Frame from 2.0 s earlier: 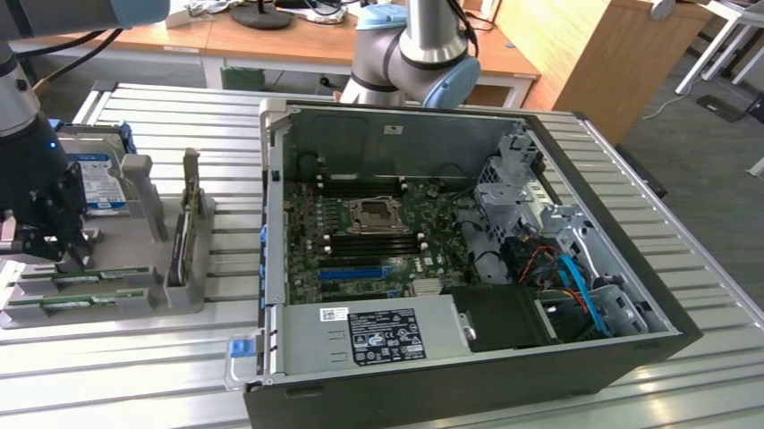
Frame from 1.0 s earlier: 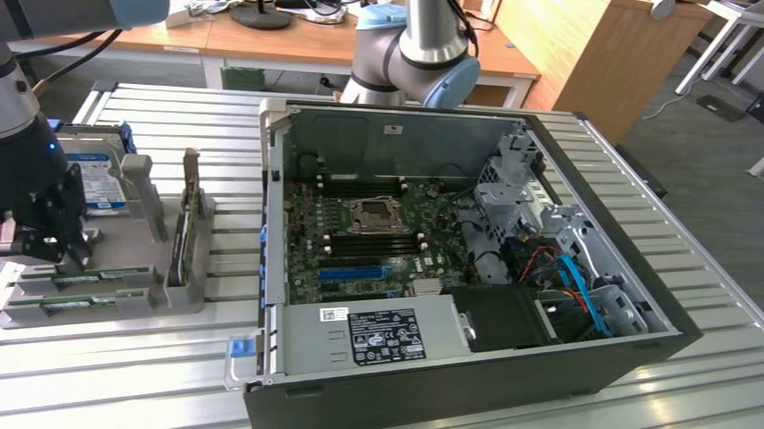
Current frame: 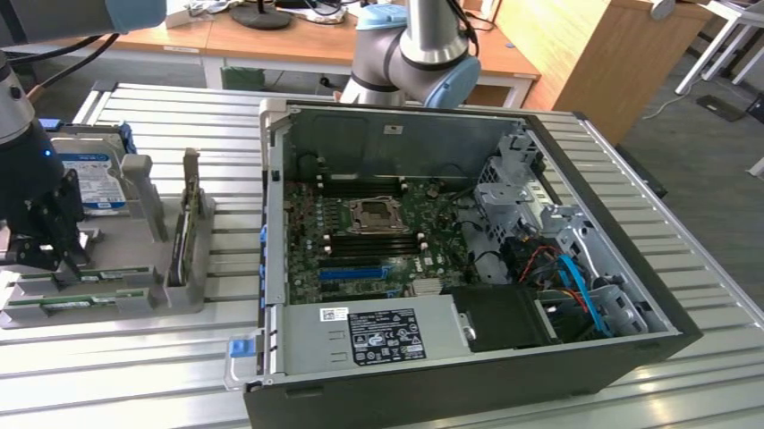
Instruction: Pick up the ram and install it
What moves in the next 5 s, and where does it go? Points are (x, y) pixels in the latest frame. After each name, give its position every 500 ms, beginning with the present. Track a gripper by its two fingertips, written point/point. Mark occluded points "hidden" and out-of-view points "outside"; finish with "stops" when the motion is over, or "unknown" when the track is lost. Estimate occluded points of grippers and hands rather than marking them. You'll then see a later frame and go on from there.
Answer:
black robot gripper: (68, 282)/(80, 265) (66, 284)/(78, 267) (66, 285)/(78, 267) (66, 286)/(78, 268) (67, 287)/(79, 270) (68, 289)/(80, 272) (70, 290)/(82, 273) (72, 293)/(83, 276) (74, 296)/(85, 278) (76, 299)/(87, 281) (78, 302)/(88, 284)

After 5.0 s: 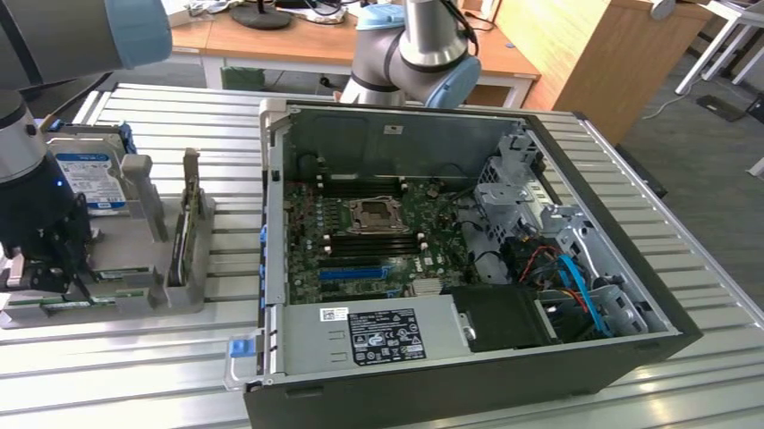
black robot gripper: (78, 302)/(88, 284) (78, 302)/(89, 284) (79, 303)/(90, 285) (80, 303)/(91, 286) (83, 303)/(94, 286) (87, 303)/(96, 286) (91, 304)/(99, 286) stops

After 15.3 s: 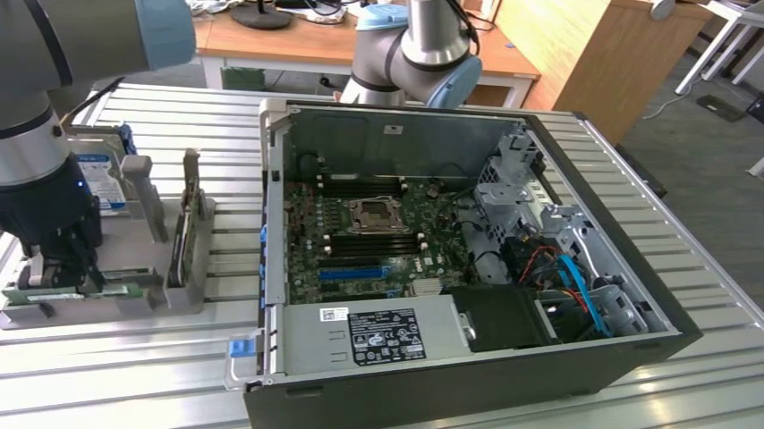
green RAM stick: (73, 293) (69, 285) (64, 278) (59, 268) (52, 255) (45, 245) (39, 236) (31, 219) (23, 202) (15, 185) (11, 175)
black robot gripper: (88, 292)/(92, 287) (83, 284)/(87, 279) (78, 276)/(81, 272) (72, 266)/(75, 261) (65, 255)/(68, 250) (58, 244)/(61, 239) (50, 234)/(54, 229) (40, 216)/(44, 212) (30, 199)/(35, 194) (21, 181)/(25, 177) (15, 170)/(19, 166)

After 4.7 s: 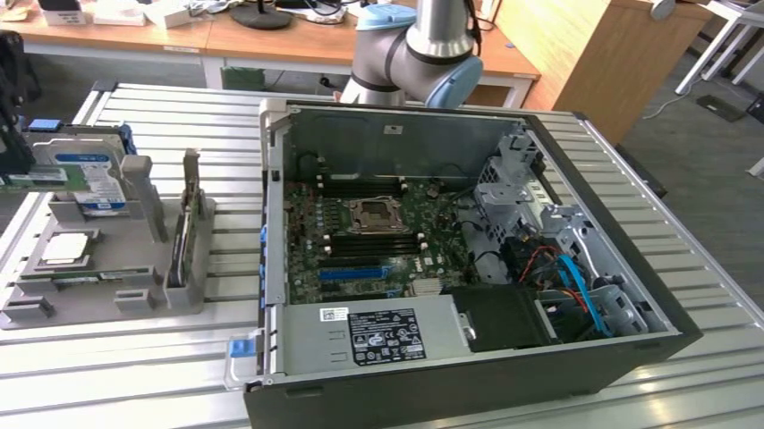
green RAM stick: (12, 179) (10, 172) (7, 165) (5, 158) (6, 154) (12, 154) (18, 154) (32, 154) (48, 154) (64, 154) (80, 154)
black robot gripper: (17, 174)/(21, 170) (13, 167)/(18, 163) (10, 159)/(15, 156) (7, 152)/(12, 149) (9, 148)/(14, 144) (19, 148)/(24, 144) (29, 148)/(34, 144) (46, 148)/(51, 144) (64, 148)/(69, 145) (83, 149)/(88, 145) (101, 149)/(106, 145)

